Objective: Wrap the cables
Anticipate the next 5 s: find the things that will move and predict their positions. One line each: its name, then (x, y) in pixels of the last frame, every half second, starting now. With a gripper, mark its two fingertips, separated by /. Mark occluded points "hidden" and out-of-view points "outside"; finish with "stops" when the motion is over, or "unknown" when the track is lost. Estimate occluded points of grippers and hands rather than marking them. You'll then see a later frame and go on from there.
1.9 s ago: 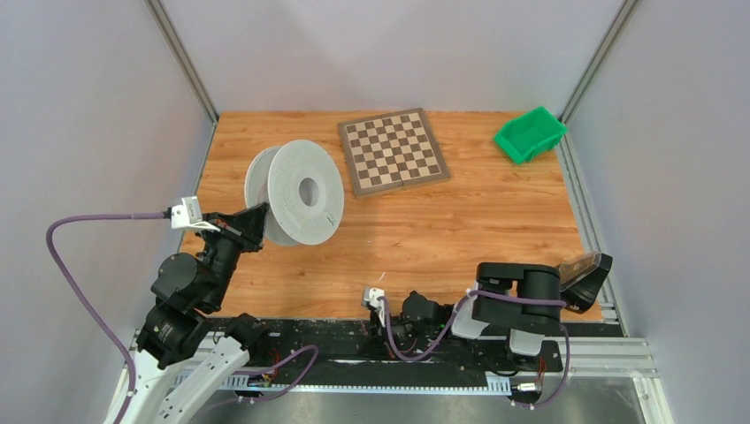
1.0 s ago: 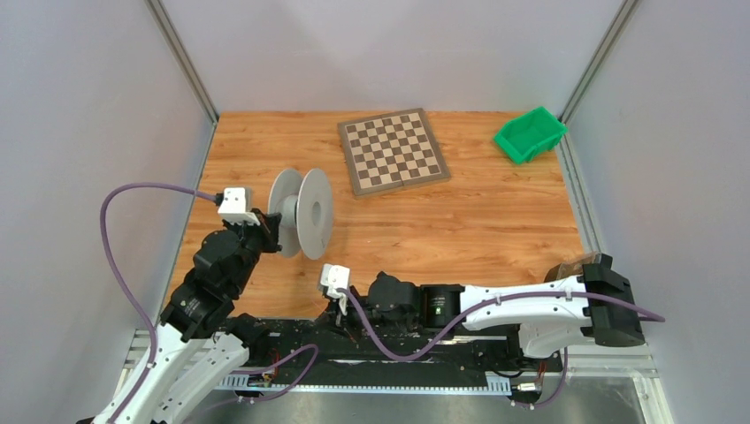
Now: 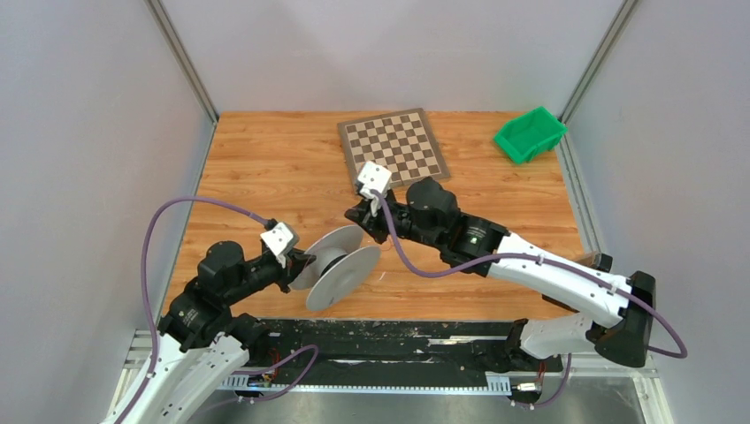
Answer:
white cable spool: (334, 266) (340, 268) (343, 256) (341, 237) (336, 217) (341, 207) (343, 201) (341, 197) stops
robot's left gripper: (315, 256)/(315, 256) (317, 255)/(317, 255) (314, 248)/(314, 248) (307, 231)/(307, 231) (300, 217)/(300, 217) (306, 211)/(306, 211) (308, 209)/(308, 209) stops
robot's right gripper: (346, 214)/(346, 213) (382, 218)/(383, 218) (394, 235)/(394, 235) (384, 256)/(384, 255) (371, 268)/(371, 268) (354, 264)/(354, 263) (349, 237)/(349, 236) (355, 216)/(355, 216) (360, 208)/(360, 208) (341, 209)/(341, 209) (337, 213)/(337, 214)

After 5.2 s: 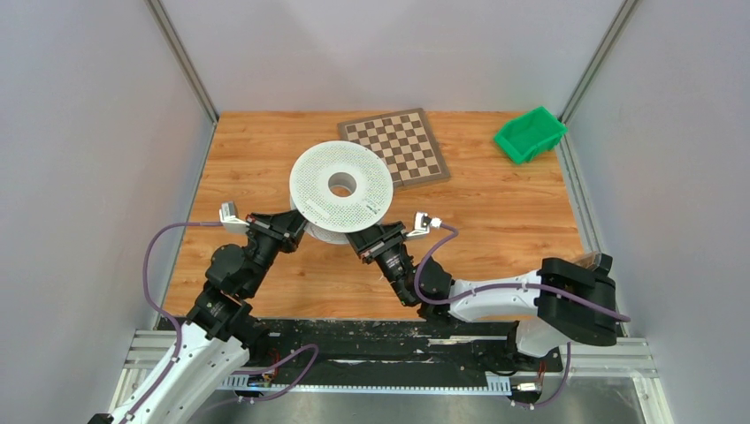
white cable spool: (341, 193) (340, 192) (342, 194) (336, 192) (330, 197) (332, 206) (336, 209) (337, 209) (337, 208) (335, 212) (331, 219)
robot's left gripper: (312, 206)/(312, 206) (310, 205)/(310, 205) (312, 207)/(312, 207) (306, 203)/(306, 203) (298, 206)/(298, 206) (299, 215)/(299, 215) (304, 216)/(304, 216) (305, 217)/(305, 217) (305, 215)/(305, 215) (306, 217)/(306, 217) (303, 222)/(303, 222)
robot's right gripper: (342, 216)/(342, 217) (353, 219)/(355, 222) (372, 232)/(376, 235) (389, 253)/(398, 250) (374, 284)/(381, 258) (365, 281)/(363, 262) (366, 271)/(362, 258) (359, 260)/(359, 259) (339, 276)/(339, 275) (314, 255)/(314, 254) (305, 219)/(306, 219)

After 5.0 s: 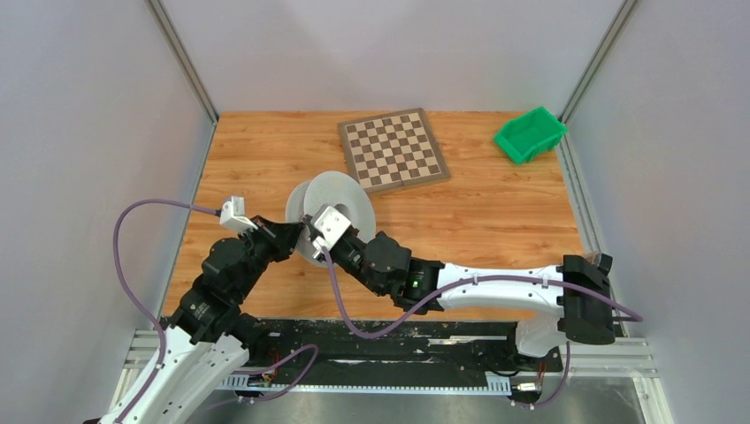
white cable spool: (330, 219) (330, 226) (330, 229) (333, 232) (337, 234) (341, 237) (343, 239) (339, 241) (336, 242) (331, 240) (326, 237)
robot's left gripper: (303, 222)/(303, 222) (308, 227)/(308, 227) (308, 228)/(308, 228) (311, 225)/(311, 225) (318, 227)/(318, 227) (326, 230)/(326, 230) (327, 230)/(327, 230) (324, 230)/(324, 230) (322, 230)/(322, 230) (314, 224)/(314, 224) (307, 227)/(307, 227)
robot's right gripper: (305, 218)/(306, 217) (306, 200)/(306, 200) (328, 185)/(329, 185) (346, 195)/(347, 195) (347, 215)/(348, 215) (355, 216)/(356, 217) (355, 218)/(357, 220) (360, 218)/(363, 221) (365, 212)/(370, 220) (384, 198)/(391, 204) (407, 223)/(415, 218)

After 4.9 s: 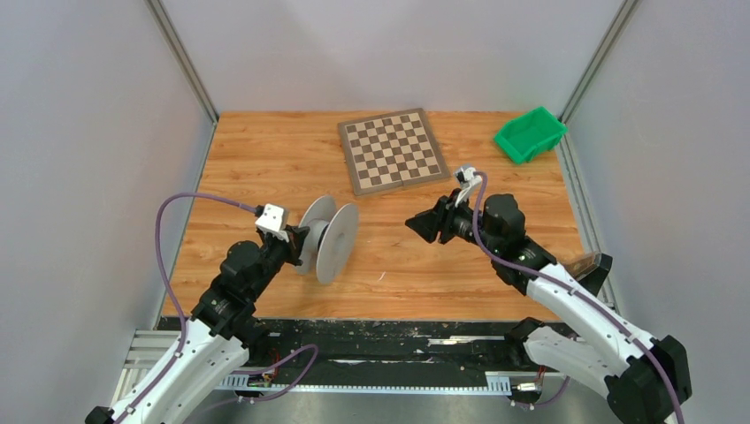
white cable spool: (327, 239) (323, 222) (319, 205) (323, 205) (326, 207) (327, 208) (329, 208) (331, 208) (336, 206) stops
robot's left gripper: (307, 227)/(307, 227) (295, 204)/(295, 204) (286, 193)/(286, 193) (287, 191)/(287, 191) (289, 192)/(289, 192) (290, 193)/(290, 193) (292, 193)/(292, 193) (292, 191)/(292, 191) (304, 192)/(304, 192) (298, 190)/(298, 190) (300, 198)/(300, 198)
robot's right gripper: (406, 221)/(414, 216) (400, 247)/(406, 232) (370, 271)/(370, 258) (357, 263)/(354, 254) (345, 255)/(341, 248) (339, 247)/(338, 245) (343, 245)/(341, 241) (343, 248)/(343, 247) (330, 257)/(330, 256) (317, 236)/(317, 235) (306, 222)/(307, 221)

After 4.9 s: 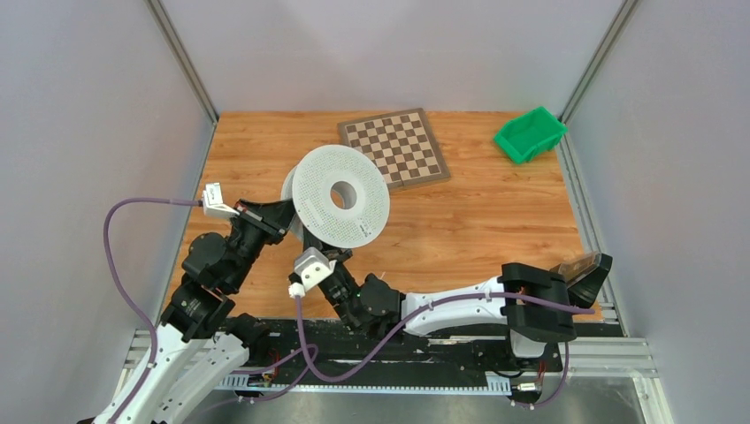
white cable spool: (335, 199) (330, 206) (339, 221) (348, 236) (348, 241) (349, 238) (350, 236) (353, 236) (353, 236) (357, 236) (361, 234)
robot's left gripper: (301, 197)/(301, 197) (297, 208)/(297, 208) (310, 226)/(310, 226) (324, 239)/(324, 239) (322, 244)/(322, 244) (321, 244)/(321, 244) (321, 237)/(321, 237) (323, 236)/(323, 236) (323, 233)/(323, 233) (325, 234)/(325, 234) (329, 231)/(329, 231)
robot's right gripper: (307, 223)/(307, 222) (308, 226)/(308, 226) (322, 241)/(322, 240) (339, 253)/(340, 252) (339, 258)/(340, 256) (339, 262)/(342, 257) (341, 285)/(343, 277) (355, 294)/(358, 284) (401, 233)/(410, 223) (426, 233)/(432, 231) (407, 253)/(408, 252)

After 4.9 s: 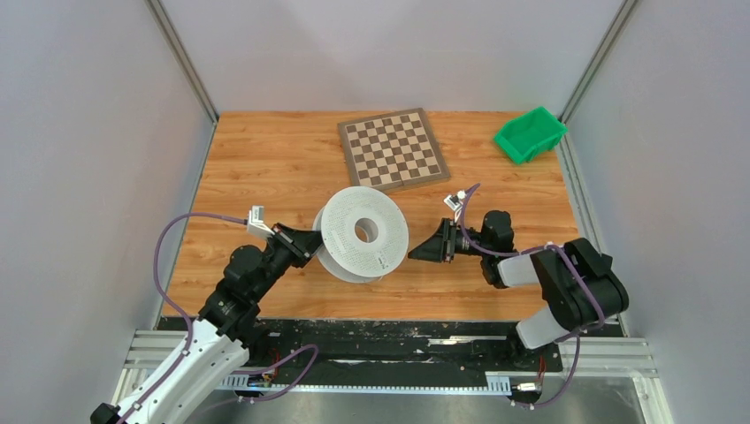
white cable spool: (361, 234) (362, 235) (363, 234) (360, 226) (362, 225) (358, 220) (356, 219) (353, 215) stops
robot's left gripper: (329, 231)/(329, 231) (331, 231)/(331, 231) (330, 230)/(330, 230) (327, 224)/(327, 224) (328, 224)/(328, 224) (326, 222)/(326, 222) (325, 221)/(325, 221) stops
robot's right gripper: (408, 252)/(409, 251) (399, 258)/(399, 259) (399, 256)/(399, 256) (380, 262)/(380, 262) (374, 240)/(374, 240) (374, 233)/(374, 234) (372, 233)/(372, 233) (372, 231)/(372, 232) (381, 230)/(383, 232) (386, 231)/(389, 234) (395, 235)/(398, 236)

